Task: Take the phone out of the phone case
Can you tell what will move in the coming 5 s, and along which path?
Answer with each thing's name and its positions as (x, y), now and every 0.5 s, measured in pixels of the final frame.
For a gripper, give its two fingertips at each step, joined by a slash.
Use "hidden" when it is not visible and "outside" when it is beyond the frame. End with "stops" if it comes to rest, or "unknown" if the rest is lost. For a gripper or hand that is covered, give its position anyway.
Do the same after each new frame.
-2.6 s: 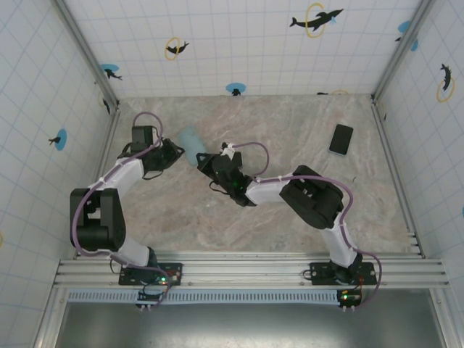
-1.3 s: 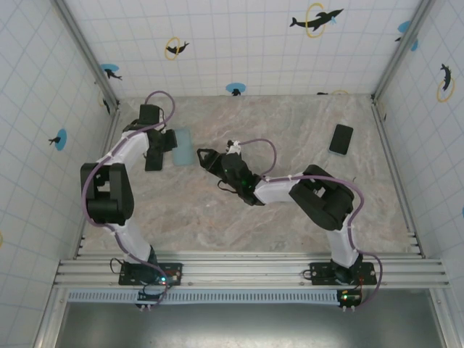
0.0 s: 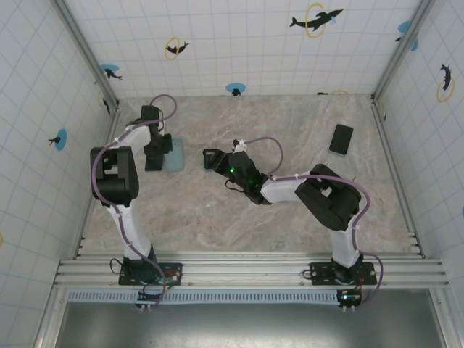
robot's left gripper: (163, 151)/(167, 150) (159, 146)/(171, 144) (162, 150)/(181, 144) (169, 167)/(186, 157) (170, 173)/(186, 164) (170, 174)/(186, 165) (172, 176)/(188, 167) (172, 177)/(189, 168) (175, 176)/(190, 167) (184, 161)/(196, 151) (201, 154)/(209, 146)
robot's right gripper: (205, 150)/(218, 157) (210, 148)/(225, 151) (221, 149)/(235, 139) (228, 163)/(234, 145) (229, 171)/(232, 152) (228, 170)/(229, 151) (226, 174)/(227, 156) (222, 172)/(223, 157) (223, 173)/(226, 158) (222, 161)/(230, 147) (214, 161)/(225, 149)

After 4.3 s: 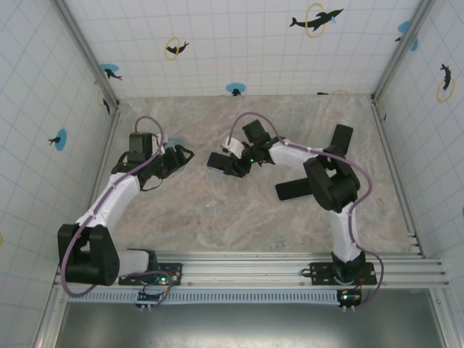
black phone: (225, 164) (222, 156) (219, 150) (217, 150) (220, 147) (228, 136) (236, 128) (241, 127) stops
clear phone case with white ring: (225, 165) (222, 157) (219, 151) (217, 151) (220, 148) (228, 137) (236, 128) (241, 127) stops
robot's left gripper: (179, 164)/(192, 154) (196, 157)/(205, 147) (204, 150)/(209, 145) (209, 147)/(210, 145) (211, 143)/(213, 142) (218, 129)/(220, 127) (228, 122)/(228, 121) (231, 121)/(231, 119) stops
robot's right gripper: (225, 172)/(230, 157) (215, 160)/(226, 147) (214, 159)/(225, 147) (213, 161)/(224, 149) (217, 161)/(230, 148) (244, 156)/(254, 155) (249, 150)/(252, 153) (248, 148)/(249, 150) (249, 147)/(249, 148) stops

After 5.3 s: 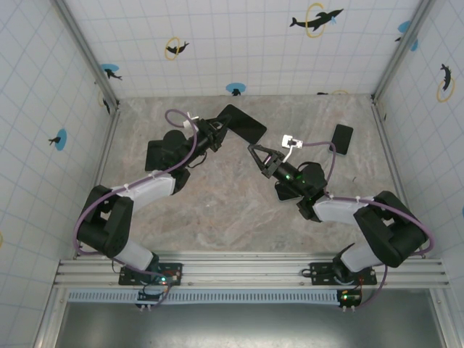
black phone: (242, 124) (243, 124) (243, 126) (243, 128) (244, 142) (242, 152) (242, 154) (242, 154) (241, 154) (239, 153) (240, 159)
clear phone case with white ring: (242, 125) (243, 125) (243, 127) (243, 128) (244, 142) (242, 152) (242, 153) (242, 153) (241, 154) (239, 152) (240, 158)
robot's left gripper: (232, 119)/(232, 117) (233, 119)/(232, 117) (238, 119)/(238, 117) (237, 117)/(238, 116) (240, 130)/(241, 130) (240, 140)/(241, 141) (241, 141)/(241, 142) (241, 141)/(241, 142) (241, 142)/(241, 143) (238, 139)/(239, 140) (240, 149)/(241, 149)
robot's right gripper: (250, 147)/(251, 146) (251, 147)/(251, 147) (254, 148)/(255, 148) (258, 154)/(261, 153) (256, 170)/(259, 160) (253, 178)/(253, 171) (251, 183)/(251, 178) (249, 180)/(248, 176) (248, 180)/(247, 177) (246, 175)/(246, 172) (245, 156)/(246, 156)

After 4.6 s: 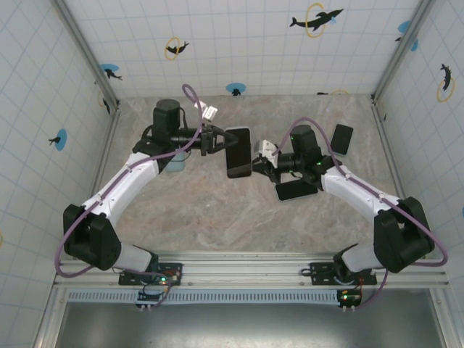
robot's left gripper: (237, 140)/(238, 141) (239, 147)/(240, 148) (234, 137)/(235, 138) (235, 137)/(235, 138) (235, 138)/(235, 139) (236, 139)/(236, 140) (237, 145)/(237, 145) (233, 132)/(233, 133) stops
robot's right gripper: (246, 169)/(246, 166) (246, 161)/(247, 155) (247, 179)/(247, 168) (244, 178)/(243, 172) (242, 177)/(242, 175) (241, 179)/(241, 176) (242, 165)/(242, 165) (244, 181)/(243, 170) (240, 176)/(240, 170) (239, 174)/(239, 170) (239, 173)/(238, 170)

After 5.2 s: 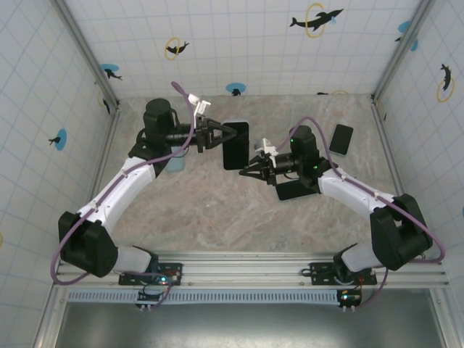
black phone: (236, 146) (236, 142) (238, 145) (239, 150) (233, 145) (229, 131) (228, 131) (228, 129) (228, 129) stops
clear phone case with white ring: (236, 145) (236, 141) (238, 145) (239, 149) (233, 144) (229, 131) (228, 131) (228, 129) (228, 129) stops
robot's left gripper: (237, 133)/(237, 134) (237, 130)/(237, 132) (236, 127)/(237, 128) (243, 141)/(243, 142) (227, 126)/(228, 126) (222, 117)/(222, 116) stops
robot's right gripper: (239, 171)/(239, 169) (239, 165)/(239, 162) (240, 159)/(240, 156) (246, 141)/(247, 140) (252, 139)/(254, 134) (254, 141)/(258, 138) (250, 142)/(252, 140) (252, 142)/(254, 141) (253, 144)/(255, 143) (251, 146)/(252, 145) (244, 146)/(245, 147)

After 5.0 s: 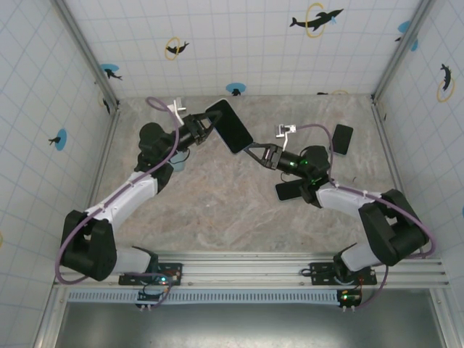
black phone: (230, 126) (233, 130) (236, 133) (243, 133) (250, 129) (248, 130) (247, 130) (249, 130) (252, 131) (251, 132) (245, 140)
clear phone case with white ring: (230, 126) (233, 130) (236, 134) (243, 133) (250, 130) (248, 131) (247, 131) (249, 130) (252, 132) (257, 133) (268, 137)
robot's left gripper: (221, 115)/(221, 114) (224, 120)/(224, 118) (225, 125)/(225, 120) (228, 138)/(229, 128) (247, 155)/(247, 146) (253, 155)/(252, 146) (254, 153)/(253, 144) (255, 152)/(254, 143) (255, 143)/(255, 138) (256, 144)/(256, 142) (239, 151)/(239, 150)
robot's right gripper: (244, 146)/(245, 147) (246, 139)/(245, 140) (247, 142)/(247, 143) (254, 139)/(254, 140) (259, 138)/(260, 139) (257, 139)/(257, 140) (257, 139)/(257, 140) (259, 140)/(259, 141) (259, 142)/(260, 143) (262, 144)/(263, 145) (273, 145)/(273, 146)

